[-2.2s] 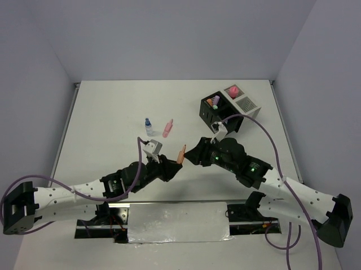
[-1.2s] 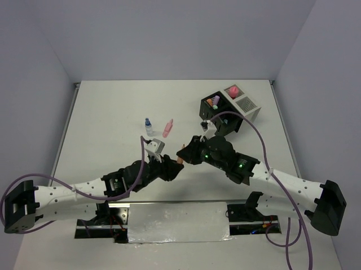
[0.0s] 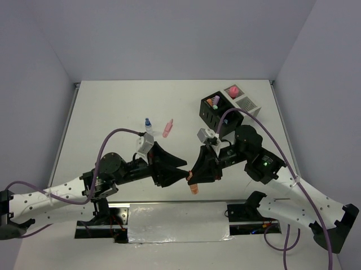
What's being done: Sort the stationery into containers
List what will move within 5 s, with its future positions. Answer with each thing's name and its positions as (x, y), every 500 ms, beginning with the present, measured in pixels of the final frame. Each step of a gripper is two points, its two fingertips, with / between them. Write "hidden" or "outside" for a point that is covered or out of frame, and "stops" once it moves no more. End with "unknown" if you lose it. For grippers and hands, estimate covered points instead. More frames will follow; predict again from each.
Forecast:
orange highlighter: (192, 182) (190, 179) (190, 179) (188, 176) (183, 169) (181, 166) (181, 165) (180, 166) (180, 168) (182, 166) (183, 165)
robot's left gripper: (186, 162)/(189, 172) (187, 164)/(188, 169) (189, 164)/(191, 169) (189, 164)/(189, 165) (180, 155)/(181, 156) (177, 150)/(177, 151) (175, 148)/(175, 149) (172, 148)/(173, 149) (168, 136)/(170, 138) (179, 146)/(184, 163) (184, 152)/(187, 164)
robot's right gripper: (187, 182)/(186, 179) (184, 178)/(183, 175) (184, 178)/(183, 175) (183, 176)/(183, 173) (181, 176)/(179, 166) (180, 176)/(180, 175) (180, 177)/(180, 175) (180, 178)/(179, 176) (182, 181)/(181, 179) stops

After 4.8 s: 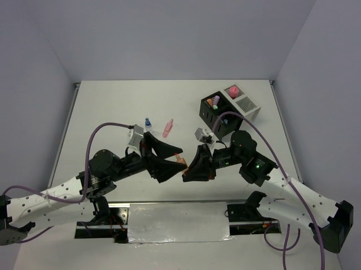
orange highlighter: (183, 165) (183, 164) (182, 166) (181, 168) (182, 165) (182, 164) (179, 159) (177, 151) (179, 151) (179, 150) (182, 151)
robot's left gripper: (182, 150)/(186, 165) (186, 157)/(187, 160) (180, 155)/(181, 157) (173, 138)/(177, 146) (181, 150)/(184, 162) (184, 154)/(184, 157) (179, 154)/(181, 156) (177, 143)/(178, 146) (180, 144)/(181, 146) (180, 144)/(181, 146) (184, 145)/(186, 147)
robot's right gripper: (183, 179)/(182, 177) (183, 179)/(182, 176) (181, 177)/(180, 175) (182, 180)/(181, 178) (183, 179)/(182, 177) (183, 176)/(182, 174) (182, 177)/(181, 175) (182, 178)/(185, 163) (185, 168)/(187, 159) (193, 158)/(197, 149) (184, 160)/(186, 155)

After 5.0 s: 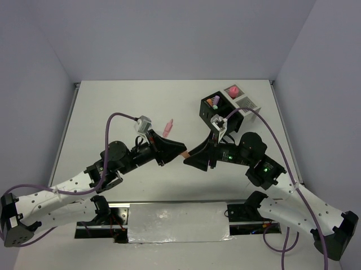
orange highlighter: (182, 151) (183, 150) (186, 150) (185, 151) (185, 152) (184, 155) (181, 158) (182, 157) (181, 154) (177, 151) (173, 143)
robot's left gripper: (184, 145)/(186, 147) (188, 146)/(189, 148) (177, 136)/(187, 143) (177, 152)/(181, 155) (178, 144)/(174, 150) (181, 141)/(177, 147) (180, 142)/(178, 145) (181, 142)/(180, 143) (179, 139)/(178, 140) (179, 139)/(179, 140) (171, 135)/(171, 136)
robot's right gripper: (184, 160)/(186, 155) (181, 157)/(182, 155) (183, 156)/(183, 154) (184, 153)/(185, 151) (185, 162)/(185, 159) (185, 167)/(184, 164) (183, 169)/(183, 166) (183, 167)/(183, 164) (181, 162)/(181, 160) (176, 155)/(177, 153) (165, 152)/(166, 151)

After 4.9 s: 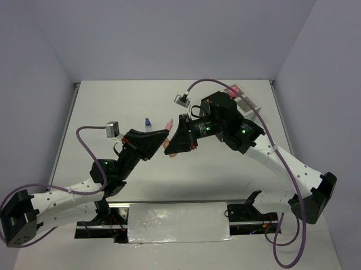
orange highlighter: (168, 146) (187, 133) (225, 112) (234, 104) (228, 113) hidden (230, 125) (230, 125) (230, 125) hidden hidden
pink highlighter: (168, 129) (168, 129) (168, 129) (168, 129) (168, 129) hidden (168, 129) (168, 129) (168, 133) (186, 134) (184, 136)
robot's left gripper: (170, 133)/(170, 134) (168, 134)/(180, 141) (138, 135)/(157, 136) (138, 146)/(156, 149) (142, 152)/(161, 155) (153, 140)/(172, 143) (160, 127)/(176, 131) (161, 126)/(173, 129) (167, 129)/(171, 130) (185, 132)/(191, 131) (182, 139)/(187, 137)
robot's right gripper: (164, 150)/(164, 149) (172, 149)/(172, 147) (224, 118)/(226, 119) (229, 112)/(232, 113) (223, 108)/(233, 112) (229, 102)/(239, 106) (220, 132)/(229, 132) (219, 139)/(227, 138) (219, 139)/(228, 136) (194, 159)/(202, 156) (185, 154)/(191, 149)

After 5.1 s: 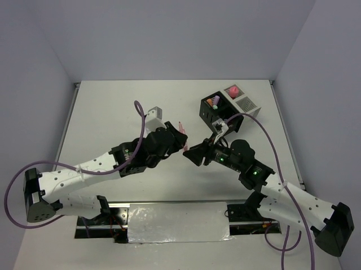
pink highlighter: (183, 137) (179, 139) (177, 139) (183, 142) (186, 156) (188, 157) (186, 160) (185, 161) (185, 160) (183, 157) (175, 141)
robot's left gripper: (181, 138)/(186, 136) (176, 141)/(181, 139) (173, 140)/(182, 137) (175, 138)/(190, 145) (179, 145)/(185, 163) (174, 142)/(180, 160) (181, 143)/(188, 157) (180, 142)/(182, 147) (182, 143)/(184, 148) (182, 143)/(182, 143) (175, 130)/(175, 130)
robot's right gripper: (183, 153)/(189, 149) (179, 146)/(180, 145) (178, 145)/(179, 144) (185, 149)/(186, 148) (189, 164)/(188, 163) (192, 162)/(192, 160) (190, 166)/(190, 164) (190, 166)/(189, 164) (189, 166)/(189, 164) (188, 165)/(188, 163) (187, 169)/(190, 157)

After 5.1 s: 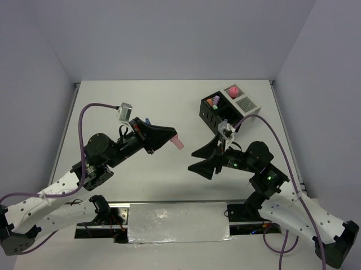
pink highlighter: (174, 139) (179, 144) (180, 146) (181, 144) (182, 144) (183, 148) (183, 153) (181, 149) (175, 142) (190, 134) (230, 107)
robot's left gripper: (175, 130)/(175, 130) (179, 136)/(179, 137) (182, 139)/(182, 140) (182, 138)/(183, 138) (160, 122)/(171, 128) (176, 133)/(182, 143) (179, 137)/(179, 139) (180, 137)/(180, 139) (176, 130)/(176, 131) (157, 117)/(175, 120) (144, 141)/(164, 144)
robot's right gripper: (188, 167)/(191, 154) (183, 159)/(185, 152) (181, 153)/(182, 149) (177, 149)/(178, 148) (181, 151)/(181, 149) (184, 160)/(183, 157) (183, 161)/(183, 158) (182, 156)/(182, 154) (170, 146)/(169, 144) (185, 136)/(186, 135) (227, 113)/(230, 114)

